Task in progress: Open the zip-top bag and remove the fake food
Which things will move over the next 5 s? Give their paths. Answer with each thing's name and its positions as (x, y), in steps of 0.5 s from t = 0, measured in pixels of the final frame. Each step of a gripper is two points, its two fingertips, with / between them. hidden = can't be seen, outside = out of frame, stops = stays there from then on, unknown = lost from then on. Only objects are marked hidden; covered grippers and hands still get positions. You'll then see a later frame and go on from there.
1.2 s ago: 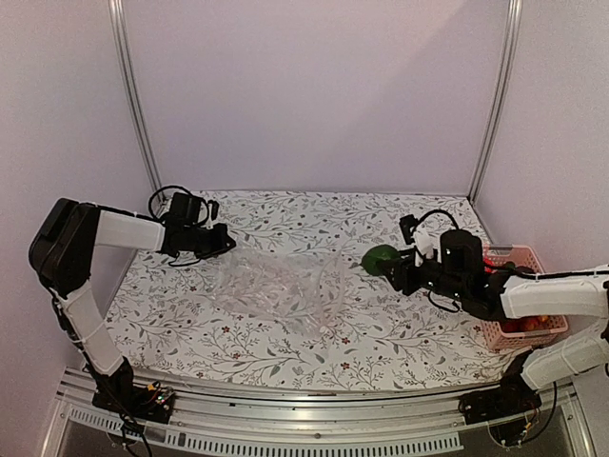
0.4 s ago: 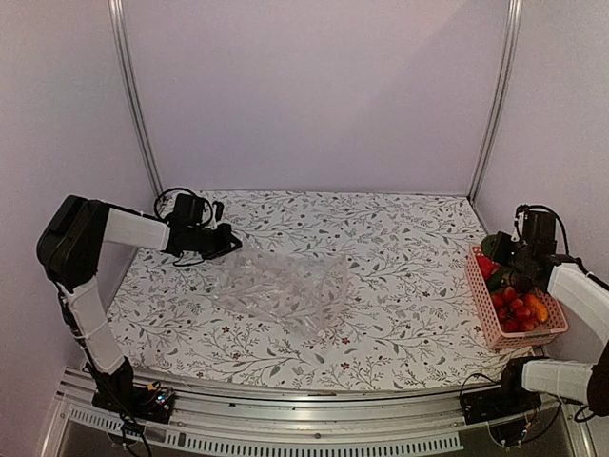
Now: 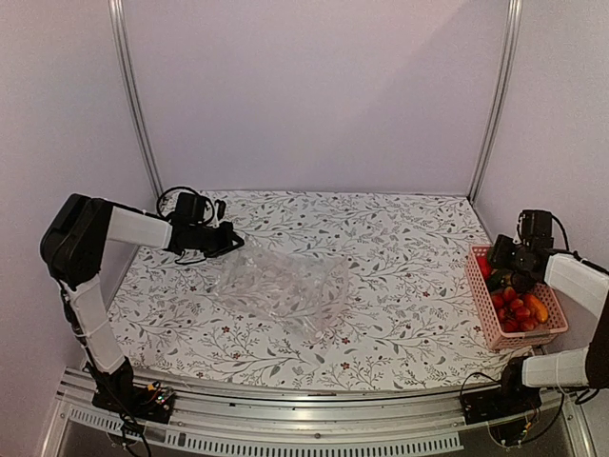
clear zip-top bag: (284, 287) (284, 287) (283, 286) (283, 288) (284, 288) (286, 289) (288, 290) (292, 286) (296, 277) (300, 268) (301, 266)
robot's left gripper: (242, 243)/(242, 243) (241, 243)/(241, 243) (238, 240)/(238, 240) (239, 238)/(239, 238) (240, 234)/(240, 234) (237, 234)/(239, 233) (220, 230)/(226, 220) (241, 232)/(242, 230) (235, 225)/(235, 225) (221, 237)/(229, 229) (228, 259)/(238, 253)
robot's right gripper: (496, 248)/(516, 257) (489, 237)/(519, 250) (444, 214)/(471, 219) (352, 229)/(374, 232) (335, 253)/(349, 257) (338, 258)/(338, 258) (345, 252)/(345, 252) (346, 252)/(346, 252) (357, 241)/(357, 241) (362, 224)/(380, 222) (353, 276)/(368, 277)

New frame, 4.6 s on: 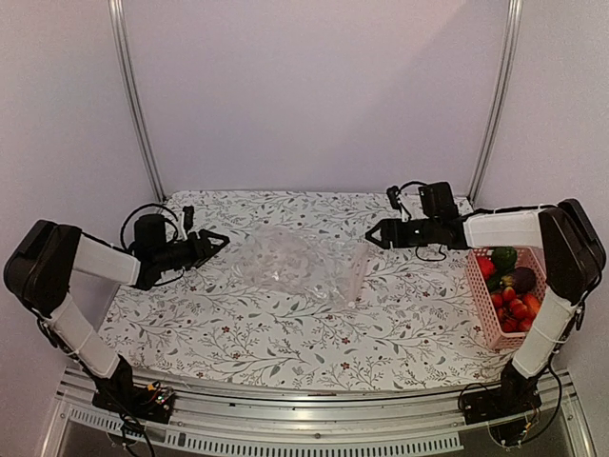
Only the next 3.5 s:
robot's left gripper: (220, 248)/(229, 240) (229, 262)/(239, 255) (236, 265)/(245, 260) (239, 272)/(244, 269) (242, 280)/(242, 280) (241, 275)/(245, 274) (214, 243)/(243, 238) (183, 209)/(214, 199)
robot's right gripper: (366, 237)/(383, 236) (350, 282)/(364, 285) (344, 288)/(355, 292) (350, 292)/(350, 292) (362, 296)/(362, 296) (363, 282)/(371, 283) (369, 256)/(396, 254) (403, 215)/(429, 214)

